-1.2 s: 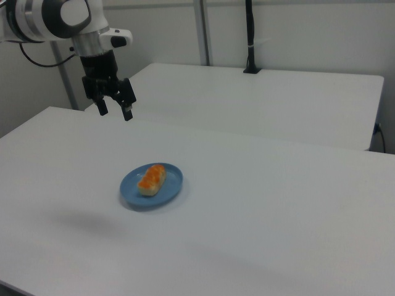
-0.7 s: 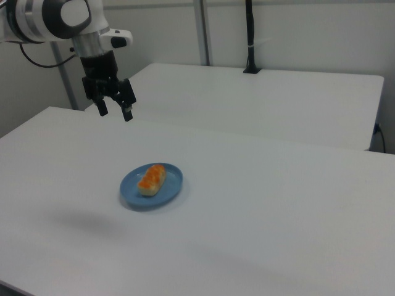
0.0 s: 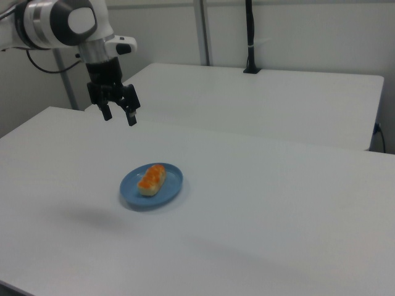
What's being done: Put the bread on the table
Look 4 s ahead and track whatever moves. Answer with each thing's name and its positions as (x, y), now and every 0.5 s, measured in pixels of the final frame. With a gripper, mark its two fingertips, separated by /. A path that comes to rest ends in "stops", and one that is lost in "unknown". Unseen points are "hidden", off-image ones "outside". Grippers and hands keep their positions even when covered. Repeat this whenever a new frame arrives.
orange-topped bread roll: (152, 180) (152, 180) (152, 180) (152, 180) (146, 178) (126, 171) (106, 164) (108, 170) (109, 171)
gripper: (132, 124)/(110, 120) (150, 148)/(128, 143) (160, 170)/(138, 166) (163, 182)/(142, 178) (156, 184)/(148, 182) (136, 167)/(129, 165) (108, 166)/(101, 164) (112, 167)/(93, 163) (117, 145)/(98, 140)

